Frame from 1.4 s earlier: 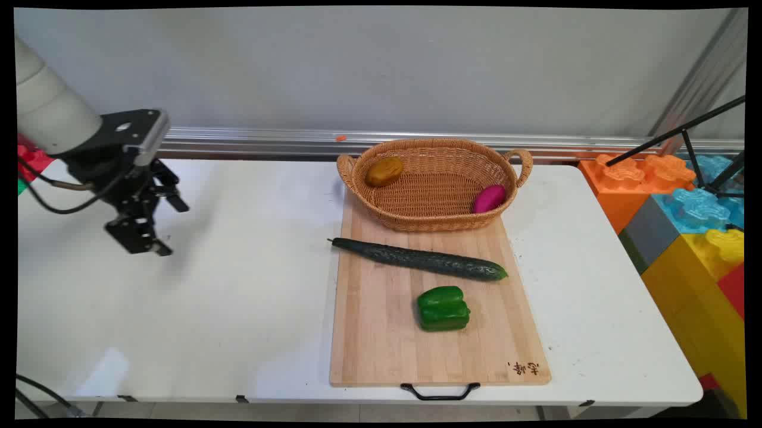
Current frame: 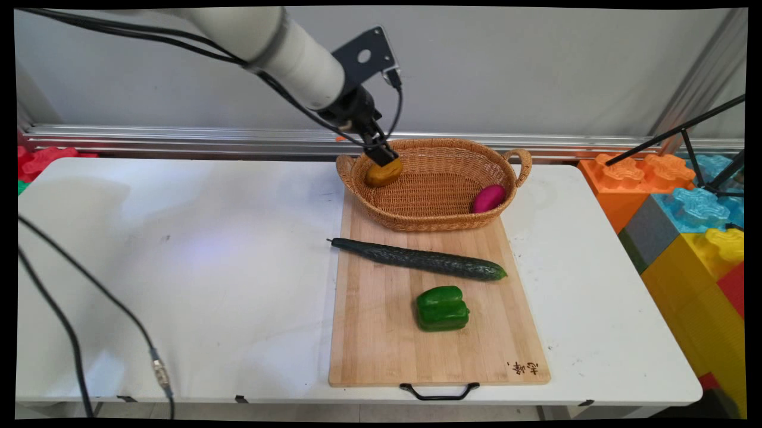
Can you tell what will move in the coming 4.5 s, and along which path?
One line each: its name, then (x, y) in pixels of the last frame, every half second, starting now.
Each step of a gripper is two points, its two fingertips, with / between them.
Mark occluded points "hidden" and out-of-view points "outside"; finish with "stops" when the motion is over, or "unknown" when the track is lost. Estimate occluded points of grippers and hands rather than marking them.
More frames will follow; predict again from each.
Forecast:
yellow-brown potato: (383, 172) (383, 172) (383, 172) (387, 172) (391, 174) (394, 182) (394, 197) (388, 233) (381, 268) (377, 291)
black robot gripper: (389, 163)/(376, 138) (393, 169)/(378, 145) (397, 179)/(380, 155) (399, 182)/(383, 161) (400, 184)/(387, 166) (401, 192)/(390, 173) (400, 209)/(390, 187) (393, 247)/(385, 220) (385, 285)/(380, 253) (380, 310)/(376, 275)

